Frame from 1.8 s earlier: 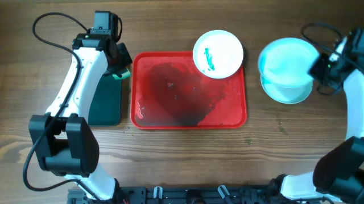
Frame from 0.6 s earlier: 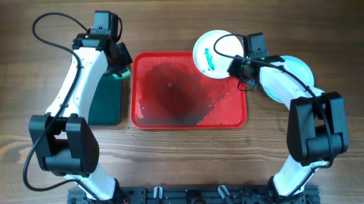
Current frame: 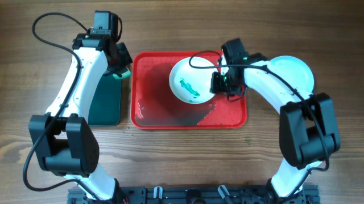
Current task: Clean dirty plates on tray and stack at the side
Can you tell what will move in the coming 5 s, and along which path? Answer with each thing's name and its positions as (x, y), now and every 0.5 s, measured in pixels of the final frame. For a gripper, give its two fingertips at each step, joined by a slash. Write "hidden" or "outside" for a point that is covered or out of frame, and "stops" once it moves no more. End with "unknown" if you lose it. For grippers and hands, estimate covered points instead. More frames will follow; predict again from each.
white plate with green smear: (194, 80) (187, 79) (179, 78) (175, 80) (171, 83) (169, 86) (169, 88) (167, 86) (168, 86) (168, 87) (167, 90)
green sponge: (121, 71) (124, 72) (127, 72) (143, 79) (161, 89) (170, 91) (171, 89) (155, 85) (164, 79) (162, 78) (153, 87)
robot's left gripper: (119, 64)/(119, 64) (119, 64)/(119, 64) (122, 64)/(122, 64) (159, 72)/(159, 72) (176, 91)/(176, 91) (149, 80)/(149, 80) (173, 76)/(173, 76) (157, 88)/(157, 88) (163, 70)/(163, 70) (159, 73)/(159, 73) (158, 92)/(158, 92)
robot's right gripper: (211, 90)/(218, 91) (206, 66)/(214, 63) (205, 79)/(206, 79) (194, 85)/(194, 85) (194, 85)/(194, 85) (192, 85)/(192, 85) (193, 86)/(193, 86) (190, 87)/(190, 87) stops

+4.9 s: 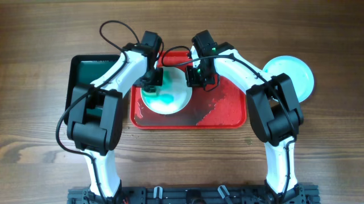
white plate with green smear: (167, 91) (166, 87) (165, 88) (166, 87) (167, 85) (167, 84) (173, 78) (199, 58) (203, 56) (204, 61) (206, 67)
green sponge: (150, 88) (165, 82) (158, 84) (162, 88) (159, 84) (143, 75) (129, 67) stops
robot's left gripper: (152, 86)/(152, 86) (178, 93)/(178, 93) (150, 73)/(150, 73) (167, 97)/(167, 97) (166, 66)/(166, 66) (129, 56)/(129, 56) (128, 61)/(128, 61) stops
robot's right gripper: (189, 85)/(190, 85) (189, 85)/(190, 85) (189, 84)/(189, 84) (189, 85)/(189, 85) (190, 84)/(190, 84) (185, 82)/(192, 82) (194, 85)/(194, 85) (225, 56)/(226, 56) (217, 54)/(217, 54) (216, 56)/(216, 56) (221, 65)/(221, 65)

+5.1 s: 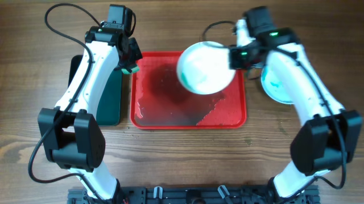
white plate with green smear: (206, 68) (264, 74) (287, 78) stops
green sponge: (129, 67) (129, 67) (114, 72) (95, 82) (98, 91) stops
robot's left gripper: (128, 59)/(128, 59) (128, 59)/(128, 59) (127, 61)/(127, 61) (92, 75)/(93, 75) (92, 90)/(106, 86) (60, 57)/(92, 47) (57, 55)/(90, 45) stops
robot's right gripper: (233, 64)/(234, 64) (311, 77)/(312, 77) (305, 90)/(316, 98) (241, 65)/(257, 68) (233, 68)/(250, 70) (237, 63)/(259, 65) (260, 66)/(295, 66) (268, 67)/(307, 60) (252, 104)/(283, 98) (250, 107)/(279, 101) (250, 107)/(279, 101)

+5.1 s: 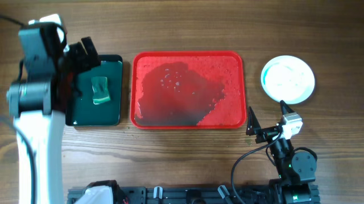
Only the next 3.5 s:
robot's left gripper: (54, 56)/(90, 46) (78, 96)/(106, 88) (90, 107)/(118, 103) (94, 110)/(121, 106) stops

